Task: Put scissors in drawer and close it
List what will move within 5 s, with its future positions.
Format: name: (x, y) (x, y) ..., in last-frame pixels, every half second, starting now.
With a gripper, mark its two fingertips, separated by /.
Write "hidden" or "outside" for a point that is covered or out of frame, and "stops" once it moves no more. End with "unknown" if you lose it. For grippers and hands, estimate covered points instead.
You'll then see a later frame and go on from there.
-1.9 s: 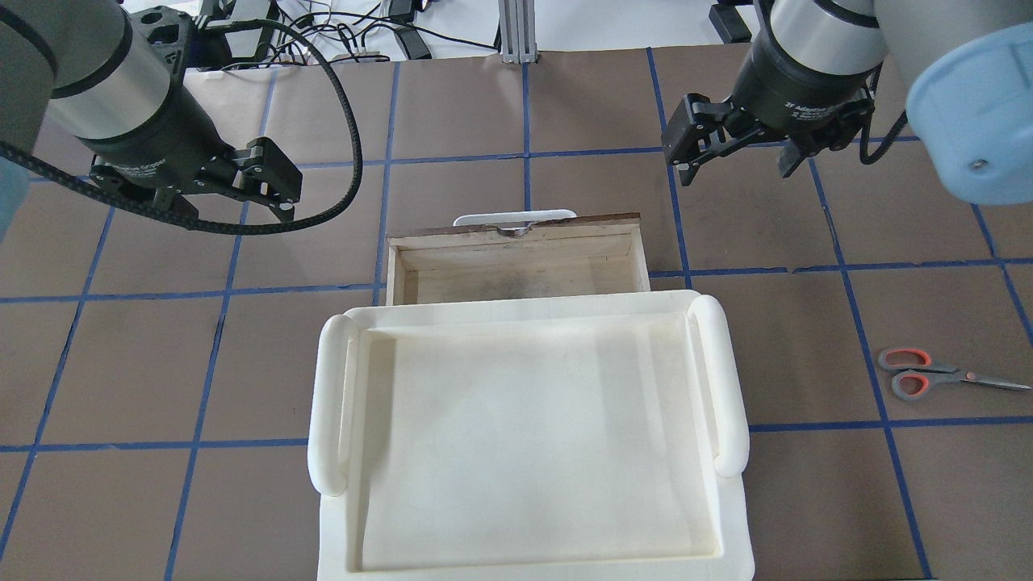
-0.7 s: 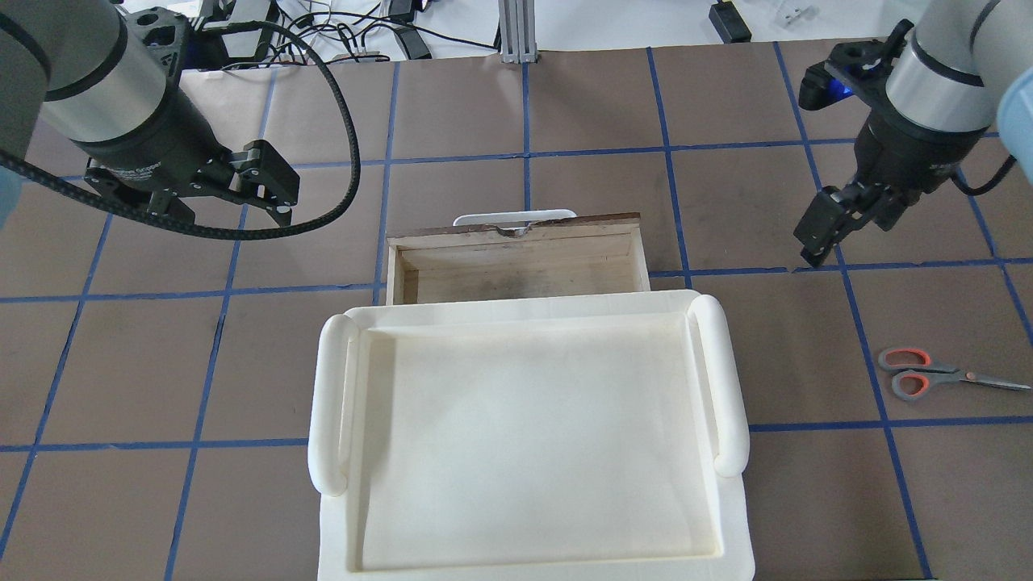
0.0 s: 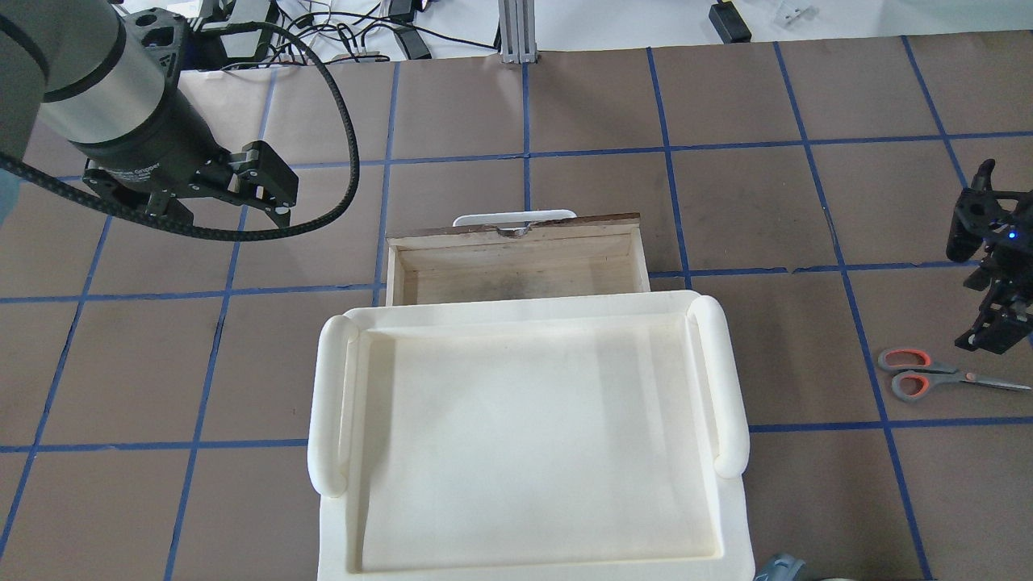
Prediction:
scissors with orange and grey handles: (947, 376) (947, 376) (947, 376) (947, 376) (949, 375) (956, 371) (959, 363) (885, 287) (811, 210) (696, 202) (554, 240)
robot's right gripper: (968, 344)/(978, 289) (968, 377)/(961, 321) (959, 393)/(948, 339) (958, 397)/(945, 346) (955, 391)/(947, 358) (956, 383)/(951, 363) (980, 357)/(975, 337) (989, 276)/(982, 255) (864, 191)/(857, 168) (681, 210)/(677, 187) (541, 252)/(541, 229)

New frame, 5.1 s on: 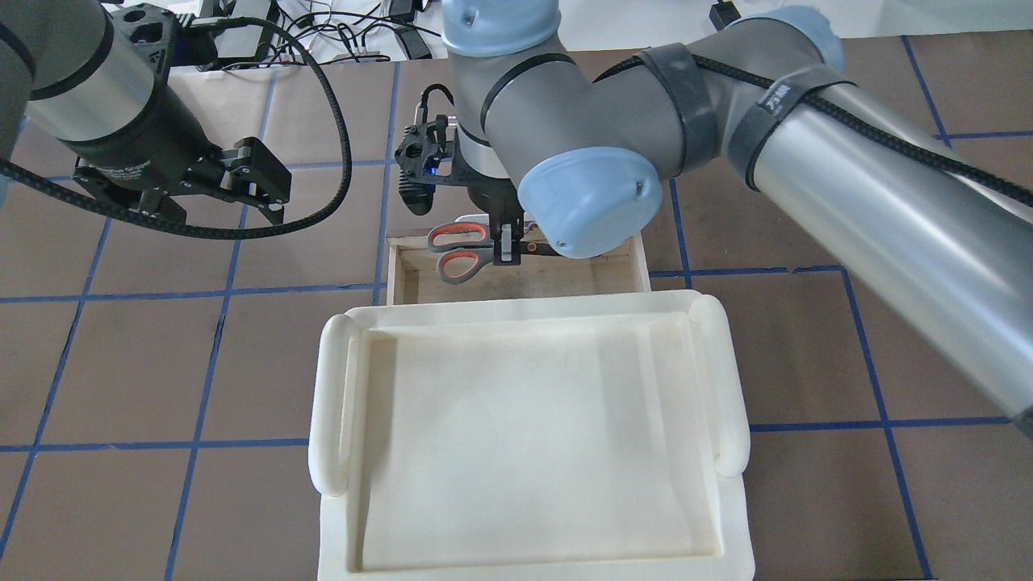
scissors with orange and grey handles: (512, 252) (507, 265) (502, 278) (499, 289) (499, 294) stops
robot's left gripper: (188, 225)/(278, 220) (190, 225)/(279, 220) (189, 225)/(279, 220) (188, 225)/(278, 220) (187, 224)/(278, 219) (188, 226)/(278, 222) (196, 220)/(284, 216) (233, 196)/(315, 189) (304, 181)/(379, 171) (365, 180)/(433, 170) (423, 194)/(485, 183)
robot's right gripper: (513, 260)/(513, 237) (490, 280)/(490, 259) (499, 294)/(499, 273) (500, 297)/(500, 275) (504, 305)/(505, 245) (559, 240)/(570, 174) (664, 192)/(697, 126) (693, 166)/(766, 124) (698, 147)/(789, 133) stops

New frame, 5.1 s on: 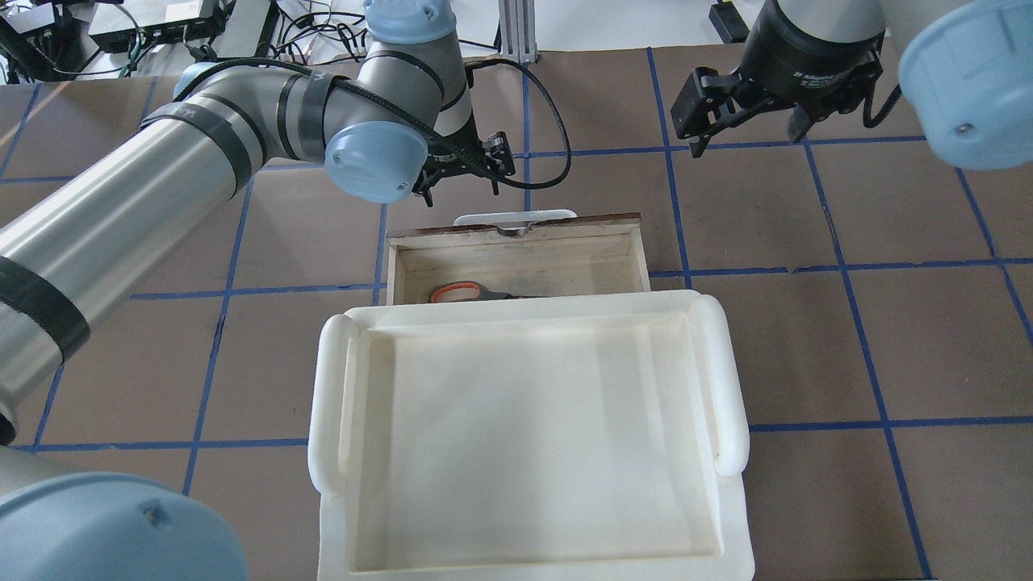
wooden drawer with white handle: (518, 273) (518, 273) (517, 275) (517, 278) (518, 285) (517, 296) (516, 306) (515, 318) (515, 331) (516, 345) hidden
robot's left gripper: (433, 200)/(493, 189) (444, 216)/(502, 206) (440, 235)/(500, 224) (438, 241)/(498, 230) (438, 245)/(499, 234) (432, 257)/(494, 247) (426, 268)/(489, 258) (422, 279)/(486, 270) (419, 292)/(484, 284) (414, 307)/(480, 300) (412, 319)/(478, 313)

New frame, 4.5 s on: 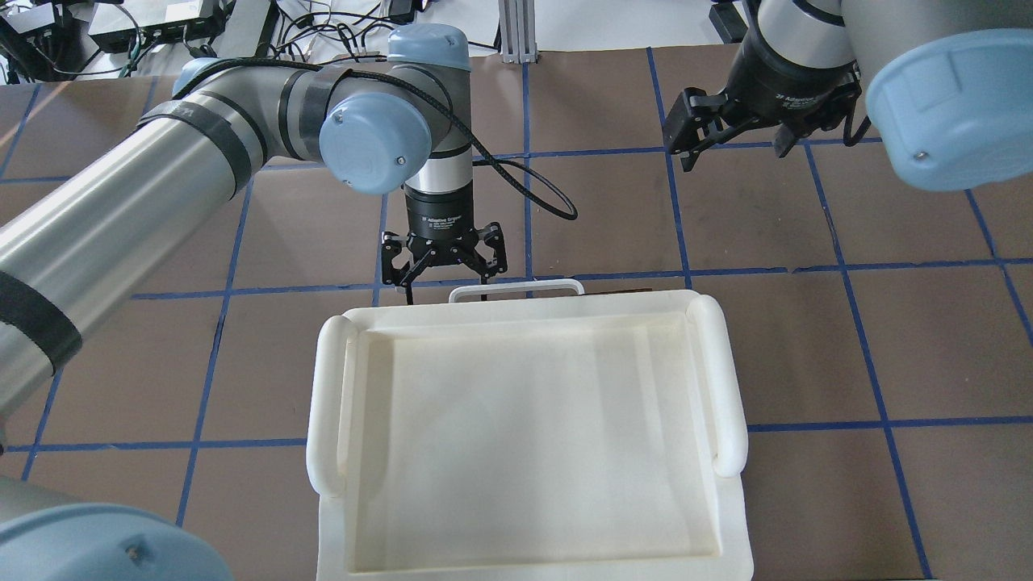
robot's left gripper: (414, 307)/(480, 299) (412, 319)/(478, 313) (415, 328)/(482, 323) (414, 334)/(482, 330) (412, 336)/(481, 332) (418, 297)/(484, 291) (380, 199)/(449, 194) (283, 120)/(357, 123) (209, 120)/(289, 123) (188, 155)/(271, 159) (179, 164)/(263, 166)

